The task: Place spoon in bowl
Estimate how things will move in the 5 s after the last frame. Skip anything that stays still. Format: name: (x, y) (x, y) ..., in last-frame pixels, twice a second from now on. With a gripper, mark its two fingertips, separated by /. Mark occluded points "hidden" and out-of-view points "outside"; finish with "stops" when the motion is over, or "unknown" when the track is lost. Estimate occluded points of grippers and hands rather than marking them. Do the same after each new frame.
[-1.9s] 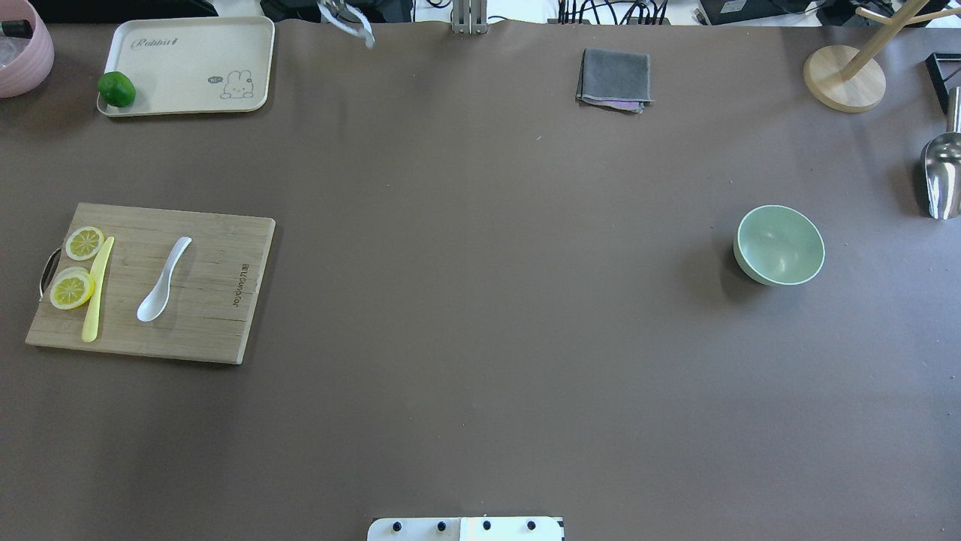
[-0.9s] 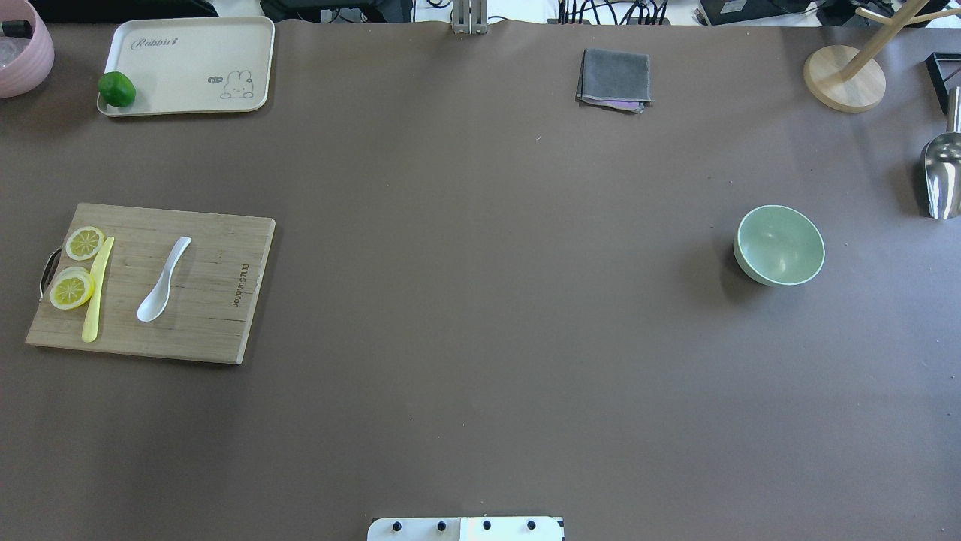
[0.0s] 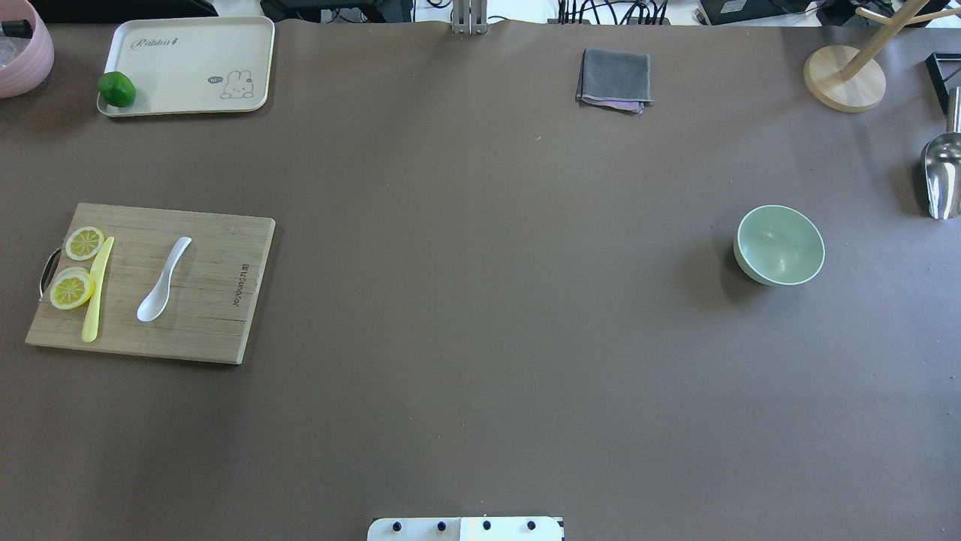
light green bowl: (779, 245) (779, 245) (779, 245) (779, 245) (779, 245) (779, 245) (779, 245) (778, 245) (755, 245) (645, 264) (541, 307)
robot's left gripper: outside outside outside outside outside outside outside outside outside outside (77, 244)/(124, 258)
robot's right gripper: outside outside outside outside (889, 213)/(943, 214) (817, 219)/(868, 220) (800, 239)/(843, 239) (800, 249)/(823, 249) (790, 249)/(792, 249) (684, 270)/(686, 270) (570, 322)/(572, 323)

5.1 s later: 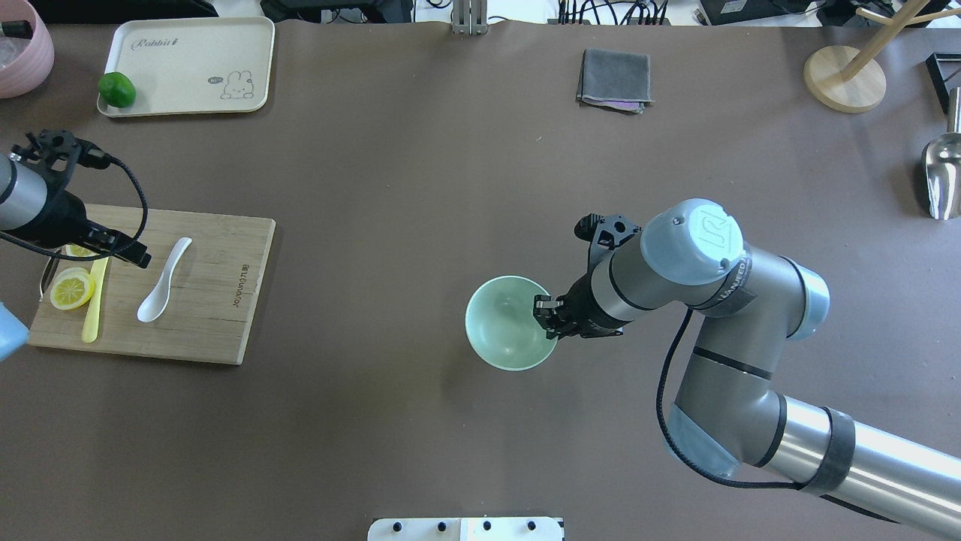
light green bowl: (512, 322) (479, 337) (471, 340) stops
white ceramic spoon: (162, 283) (162, 283) (162, 283) (162, 283) (178, 283) (278, 287) (407, 318) (447, 330) (473, 322) stops
robot's left gripper: (100, 246)/(145, 261) (145, 249)/(182, 262) (157, 253)/(187, 264) (160, 258)/(181, 265) (171, 259)/(179, 262) (284, 262)/(293, 264) (412, 290)/(422, 291) (458, 310)/(469, 311) (415, 282)/(469, 289) (236, 223)/(288, 238) outside
robot's right gripper: (551, 333)/(553, 333) (516, 349)/(518, 350) (502, 344)/(520, 348) (501, 315)/(556, 329) (545, 292)/(600, 310) (682, 228)/(735, 248) (835, 233)/(888, 242) (893, 248)/(946, 253) (926, 253)/outside outside outside

